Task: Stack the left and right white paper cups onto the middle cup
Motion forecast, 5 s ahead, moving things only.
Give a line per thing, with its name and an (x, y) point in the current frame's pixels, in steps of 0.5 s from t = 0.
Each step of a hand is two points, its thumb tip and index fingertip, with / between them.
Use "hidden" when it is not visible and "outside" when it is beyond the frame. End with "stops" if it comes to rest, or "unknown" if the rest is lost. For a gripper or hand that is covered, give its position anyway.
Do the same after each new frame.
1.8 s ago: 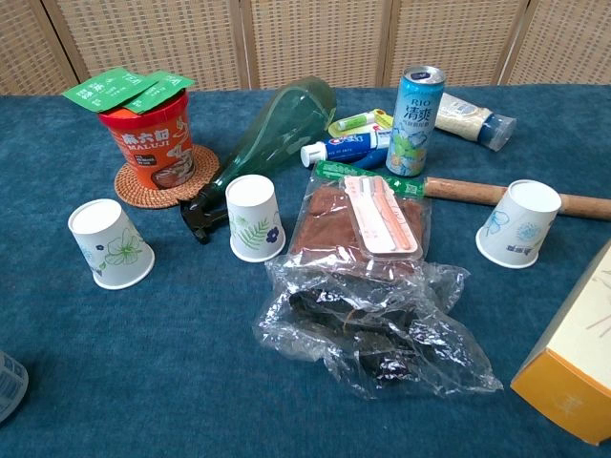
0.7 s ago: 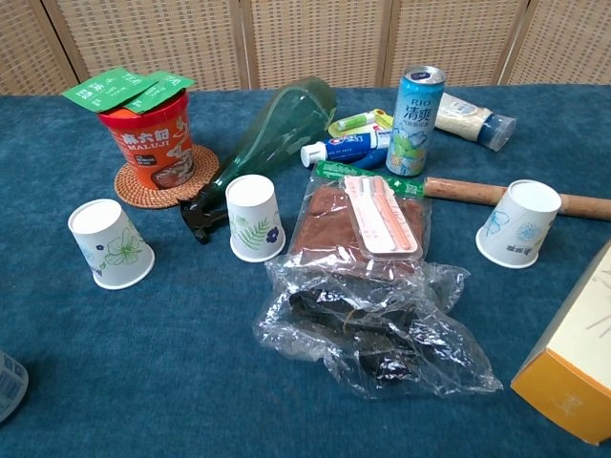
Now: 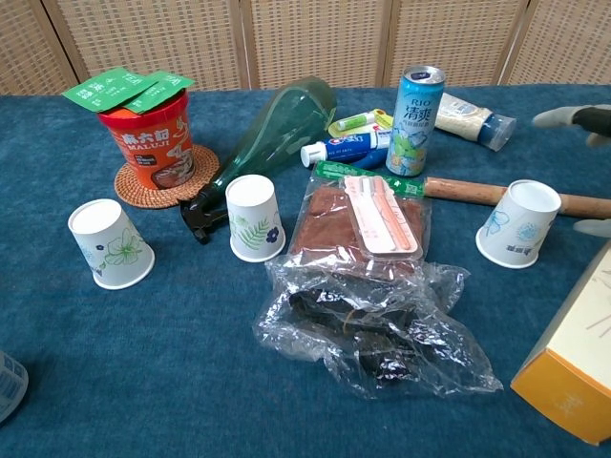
white paper cup with blue flowers: (517, 225) (517, 225) (515, 224) (513, 221) (499, 198) (429, 155) (324, 153) (276, 158) (271, 164) (264, 164) (254, 170)
right robot hand: (575, 226)/(533, 121) (544, 234)/(503, 139) (541, 233)/(508, 163) (537, 231)/(511, 181) (525, 209)/(500, 155) (459, 166)/(432, 103) (351, 163)/(323, 100) (300, 167)/(274, 108) (292, 173)/(267, 116) (287, 173)/(261, 116) (277, 178)/(250, 122)

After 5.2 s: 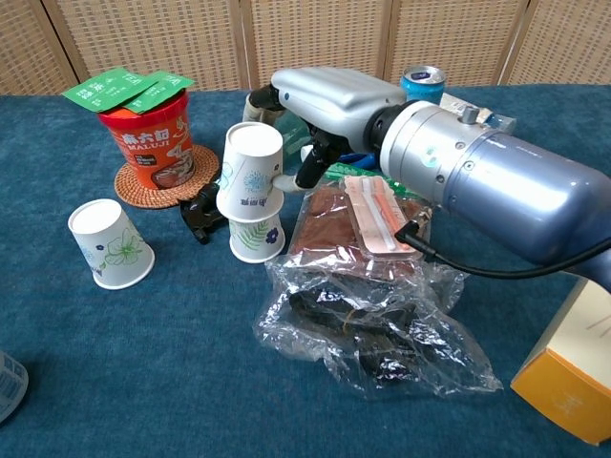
white paper cup with blue flowers: (251, 173) (253, 206) stops
white paper cup with green flower: (112, 244) (112, 244) (112, 244) (112, 244) (112, 244) (112, 244) (112, 244) (112, 244) (112, 243) (113, 233) (135, 199)
left robot hand: outside outside outside outside outside (1, 264)/(59, 154) (55, 276)/(109, 173) (94, 276)/(140, 190) (101, 263)/(128, 205) (104, 250)/(125, 199) (127, 215)/(145, 161)
right robot hand: (273, 181)/(246, 125) (277, 184)/(237, 106) (339, 160)/(298, 66) (452, 127)/(417, 19) outside outside outside outside outside outside outside

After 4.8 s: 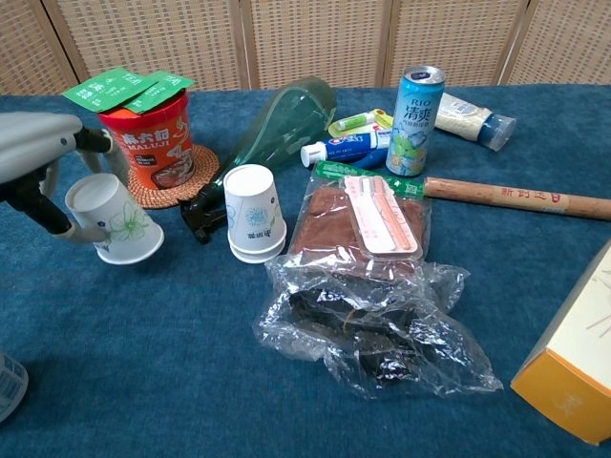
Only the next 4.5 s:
white paper cup with green flower: (115, 219) (177, 159) (221, 137) (238, 147) (245, 172) (252, 203) stops
left robot hand: (107, 235)/(125, 183) (168, 175)/(186, 118) (212, 154)/(229, 94) (230, 163)/(246, 105) (233, 173)/(254, 111) (238, 170)/(265, 90) (221, 151)/(251, 57) (75, 121)/(117, 6) outside outside

